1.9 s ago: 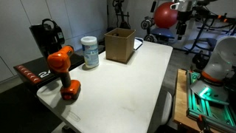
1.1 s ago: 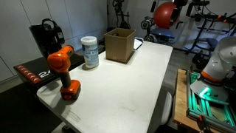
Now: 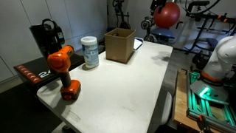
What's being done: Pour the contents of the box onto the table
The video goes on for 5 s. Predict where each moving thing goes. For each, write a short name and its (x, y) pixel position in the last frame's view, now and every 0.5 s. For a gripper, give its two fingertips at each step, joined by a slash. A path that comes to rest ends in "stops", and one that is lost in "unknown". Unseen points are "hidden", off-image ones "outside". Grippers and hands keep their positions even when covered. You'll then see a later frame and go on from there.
brown cardboard box: (120, 45) (120, 45) (120, 45) (120, 45) (120, 45) (120, 45) (120, 44) (123, 41) (129, 34) (135, 29) (140, 25)
pile of black gloves: (119, 45) (119, 45) (119, 45) (119, 45) (119, 45) (119, 45) (119, 45) (122, 42) (128, 36) (133, 32) (139, 29)
gripper: (159, 13)/(152, 15) (153, 17)/(149, 20) (143, 21)/(140, 23) (136, 25)/(133, 27) (132, 31)/(129, 33) (130, 34)/(129, 35) (129, 34)/(129, 34) (131, 30)/(131, 30) (139, 17)/(139, 17) (146, 7)/(146, 7) (146, 7)/(146, 8)

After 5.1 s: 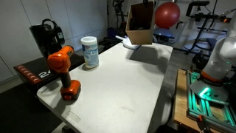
brown cardboard box: (141, 24) (144, 17) (147, 10) (149, 3) (151, 0) hidden hidden (155, 0) (152, 1) (148, 5) (145, 10)
pile of black gloves: (139, 28) (143, 22) (145, 16) (147, 11) (148, 22) (142, 55) (135, 57) stops
gripper: (147, 6)/(147, 7) outside outside outside outside outside outside outside outside outside outside

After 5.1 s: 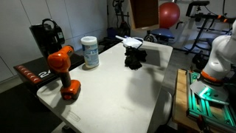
brown cardboard box: (144, 11) (136, 17) (128, 21) (122, 24) (120, 28) (117, 32) (114, 34) (112, 38) (112, 41) (113, 44) (116, 46)
gripper: outside outside (135, 3)/(134, 4) (132, 7)/(132, 7) (131, 13)/(131, 13) (128, 18)/(128, 18) (125, 23)/(125, 23) (123, 27)/(123, 27) (123, 30)/(123, 31) (123, 33)/(123, 33) (126, 35)/(126, 35)

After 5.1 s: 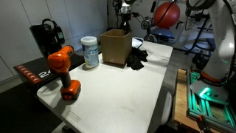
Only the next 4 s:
gripper: (126, 35)/(126, 35) (126, 33)/(126, 33) (123, 32)/(123, 32) (123, 34)/(123, 34) (124, 34)/(124, 35) (124, 27)/(122, 28) (135, 14)/(131, 14) (138, 11)/(135, 11) (137, 10)/(134, 11)

